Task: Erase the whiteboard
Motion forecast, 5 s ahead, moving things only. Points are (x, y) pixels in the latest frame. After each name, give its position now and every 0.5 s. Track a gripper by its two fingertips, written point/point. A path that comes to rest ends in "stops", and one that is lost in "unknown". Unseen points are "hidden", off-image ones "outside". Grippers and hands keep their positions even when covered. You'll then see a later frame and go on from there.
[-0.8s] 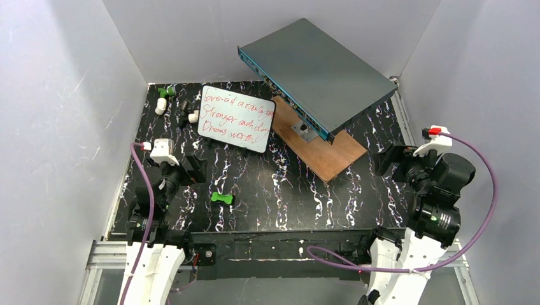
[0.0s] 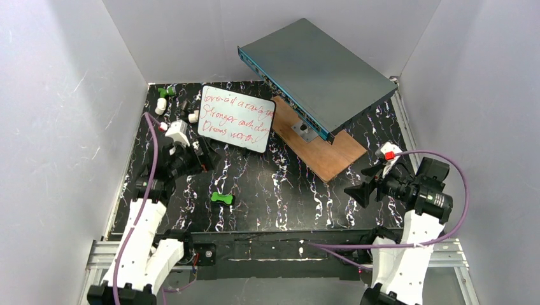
green bone-shaped eraser: (223, 199) (223, 199) (223, 199) (223, 199) (223, 199) (223, 199) (223, 199) (223, 199) (223, 199) (222, 199) (241, 197)
robot's left gripper: (199, 160)/(221, 156) (205, 150)/(225, 144) (204, 162)/(224, 154) (199, 165)/(220, 156) (203, 182)/(223, 169) (200, 174)/(222, 160) (192, 134)/(209, 127) (163, 156)/(187, 145) (150, 173)/(174, 160) (144, 174)/(168, 160) (160, 165)/(184, 154)
robot's right gripper: (345, 187)/(361, 171) (334, 206)/(340, 185) (328, 218)/(326, 195) (283, 200)/(289, 180) (268, 196)/(278, 179) (271, 203)/(277, 186) (275, 212)/(276, 197) (238, 194)/(242, 179) (222, 205)/(228, 190) (221, 200)/(225, 192) (245, 198)/(246, 196)

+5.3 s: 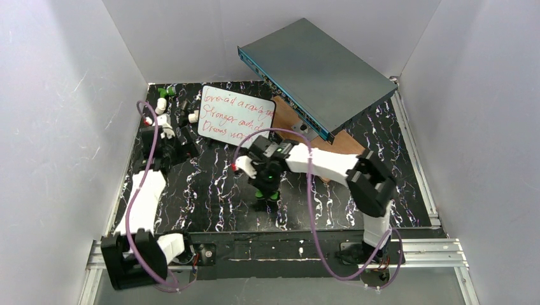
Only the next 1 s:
green bone-shaped eraser: (267, 195) (276, 210) (277, 212)
robot's left gripper: (177, 156)/(199, 147) (188, 103)/(200, 97) (201, 105)/(205, 102)
robot's right gripper: (265, 196)/(266, 194) (276, 213)/(275, 211) (275, 214)/(275, 212)

